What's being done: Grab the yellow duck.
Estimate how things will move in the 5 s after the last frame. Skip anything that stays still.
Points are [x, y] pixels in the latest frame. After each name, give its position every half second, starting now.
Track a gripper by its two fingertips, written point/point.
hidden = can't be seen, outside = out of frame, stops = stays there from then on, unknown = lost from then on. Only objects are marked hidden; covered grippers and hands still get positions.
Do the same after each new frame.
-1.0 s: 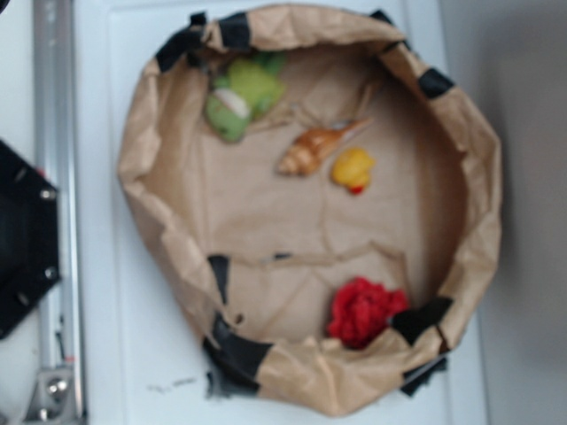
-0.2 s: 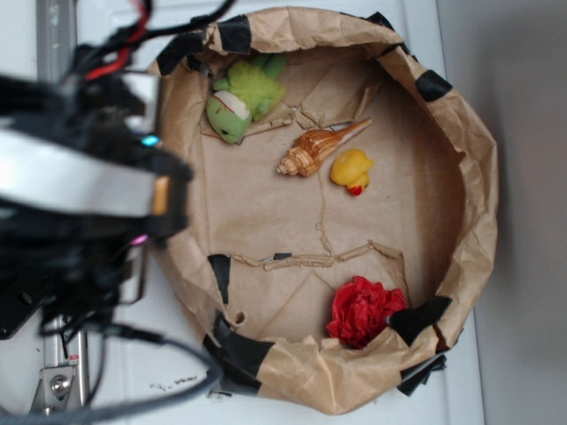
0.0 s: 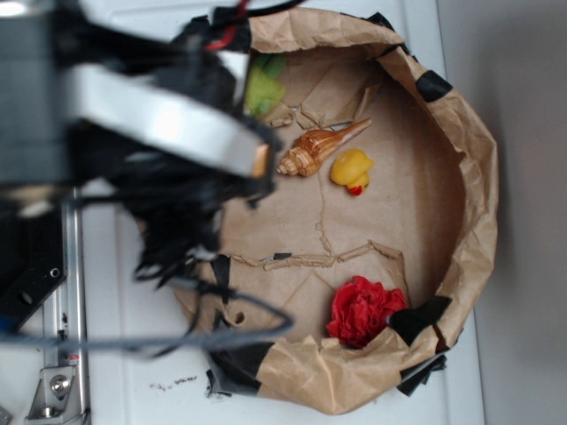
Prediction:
yellow rubber duck: [353, 170] hidden hidden hidden hidden hidden hidden hidden [369, 155] [310, 157] [254, 162]
brown spiral seashell: [316, 149] hidden hidden [295, 170] [298, 166] hidden hidden [298, 166] [298, 166] hidden hidden
black robot gripper: [217, 89]/[184, 230] [282, 101]/[258, 224] [341, 113]/[322, 220] [349, 120]/[333, 202] [332, 102]/[315, 204] [308, 108]/[294, 241] [331, 102]/[304, 223] [366, 106]/[345, 201] [381, 128]/[365, 179] [324, 135]/[311, 180] [273, 138]/[261, 187]

